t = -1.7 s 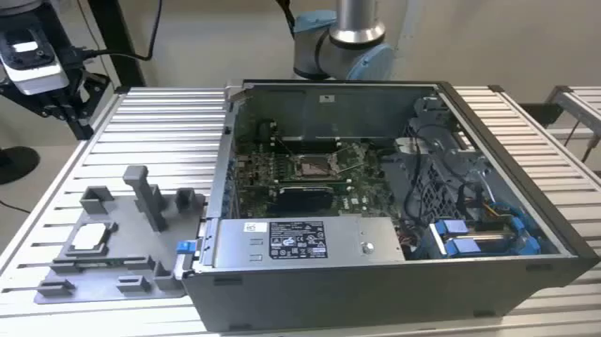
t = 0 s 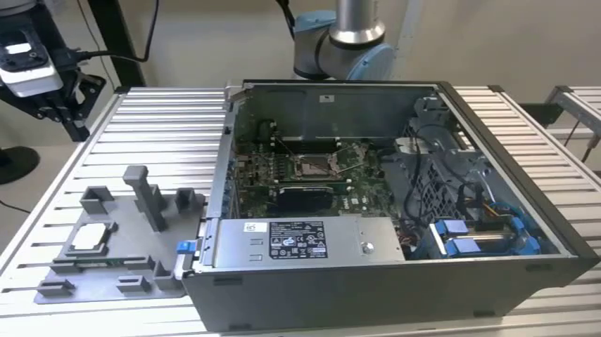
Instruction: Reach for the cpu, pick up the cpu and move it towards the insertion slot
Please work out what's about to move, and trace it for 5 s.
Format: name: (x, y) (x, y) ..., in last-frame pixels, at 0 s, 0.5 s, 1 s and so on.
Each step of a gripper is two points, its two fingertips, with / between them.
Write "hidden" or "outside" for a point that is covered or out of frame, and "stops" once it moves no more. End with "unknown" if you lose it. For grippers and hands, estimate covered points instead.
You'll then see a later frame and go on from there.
black robot gripper: (78, 141)/(85, 140) (70, 146)/(77, 145) (62, 152)/(69, 151) (56, 155)/(63, 154) (51, 158)/(58, 157) (46, 160)/(53, 159) (43, 163)/(50, 162) (43, 164)/(50, 163) (40, 164)/(52, 163) (32, 163)/(58, 163) (25, 163)/(65, 163)

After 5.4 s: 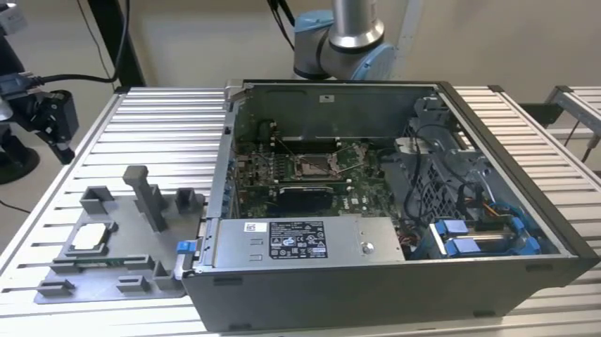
black robot gripper: (26, 166)/(67, 165) (27, 168)/(68, 167) (28, 169)/(69, 168) (28, 169)/(69, 168) (29, 171)/(70, 170) (29, 171)/(70, 170) (30, 173)/(72, 172) (32, 175)/(73, 174) (33, 177)/(74, 176) (35, 180)/(76, 179) (36, 182)/(77, 180)

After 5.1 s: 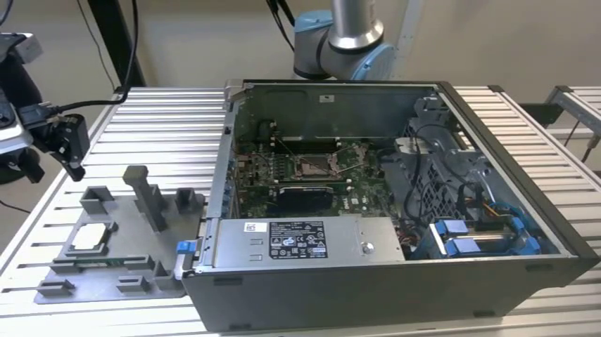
black robot gripper: (37, 183)/(77, 181) (39, 185)/(79, 183) (41, 187)/(81, 186) (43, 189)/(82, 188) (45, 191)/(84, 190) (47, 194)/(86, 192) (48, 196)/(88, 194) (50, 199)/(89, 197) (52, 201)/(91, 200) (54, 203)/(92, 202) (55, 205)/(93, 204)

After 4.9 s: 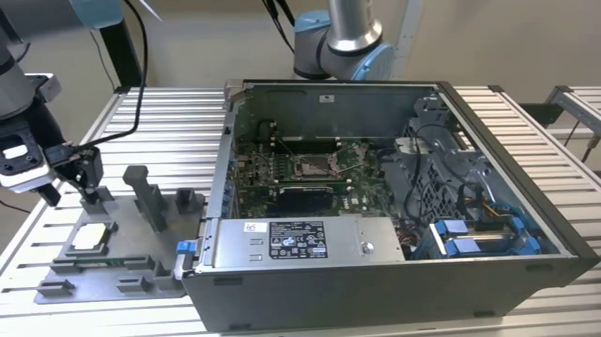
black robot gripper: (54, 205)/(93, 204) (56, 207)/(94, 206) (57, 209)/(95, 208) (58, 212)/(96, 210) (58, 213)/(97, 211) (58, 214)/(98, 212) (58, 215)/(99, 213) (58, 216)/(100, 214) stops

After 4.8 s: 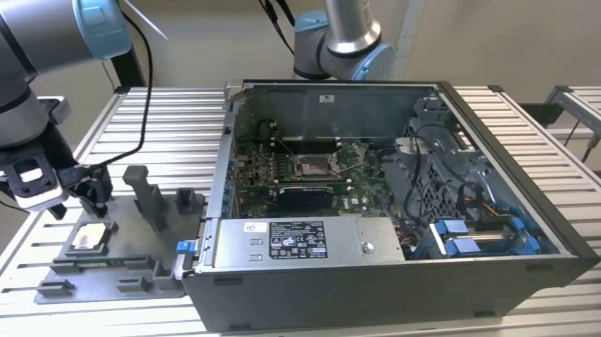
black robot gripper: (60, 219)/(101, 217) (61, 220)/(102, 218) (62, 221)/(103, 220) (63, 222)/(103, 221) (63, 223)/(104, 221) (64, 225)/(105, 223) (66, 226)/(105, 225) (66, 230)/(106, 228) (67, 234)/(107, 232) stops

